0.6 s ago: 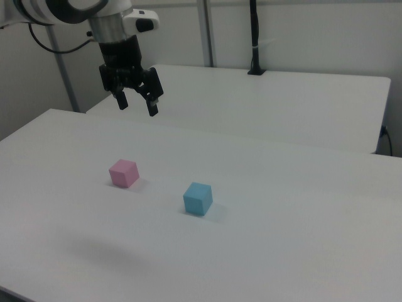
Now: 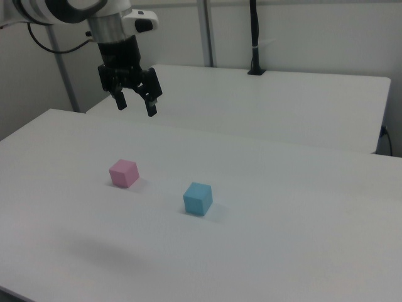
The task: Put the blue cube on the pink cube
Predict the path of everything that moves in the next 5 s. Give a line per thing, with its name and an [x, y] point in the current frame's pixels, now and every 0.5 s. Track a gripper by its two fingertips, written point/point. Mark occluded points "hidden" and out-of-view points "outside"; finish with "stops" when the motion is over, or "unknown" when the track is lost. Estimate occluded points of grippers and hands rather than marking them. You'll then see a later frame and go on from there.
blue cube: [198, 199] [198, 199] [198, 199] [198, 199] [198, 199] [198, 199] [197, 199] [191, 194] [170, 175] [149, 162] [132, 158]
black robot gripper: [122, 109]/[152, 115] [120, 111]/[151, 117] [117, 113]/[150, 119] [131, 128]/[163, 134] [154, 150]/[184, 157] [177, 173]/[205, 179] [184, 183]/[210, 191] [178, 182]/[201, 191] [160, 165]/[179, 174] [142, 153]/[158, 162] [125, 149]/[139, 157]

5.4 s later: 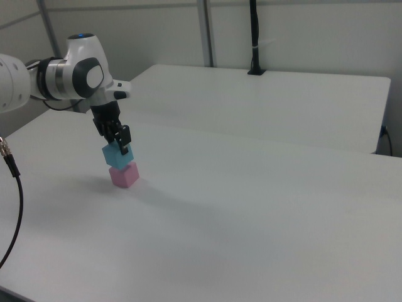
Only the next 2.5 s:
black robot gripper: [112, 146]/[124, 154] [111, 136]/[125, 144] [109, 126]/[126, 134] [108, 116]/[126, 125] [114, 111]/[135, 119] [121, 105]/[143, 114]

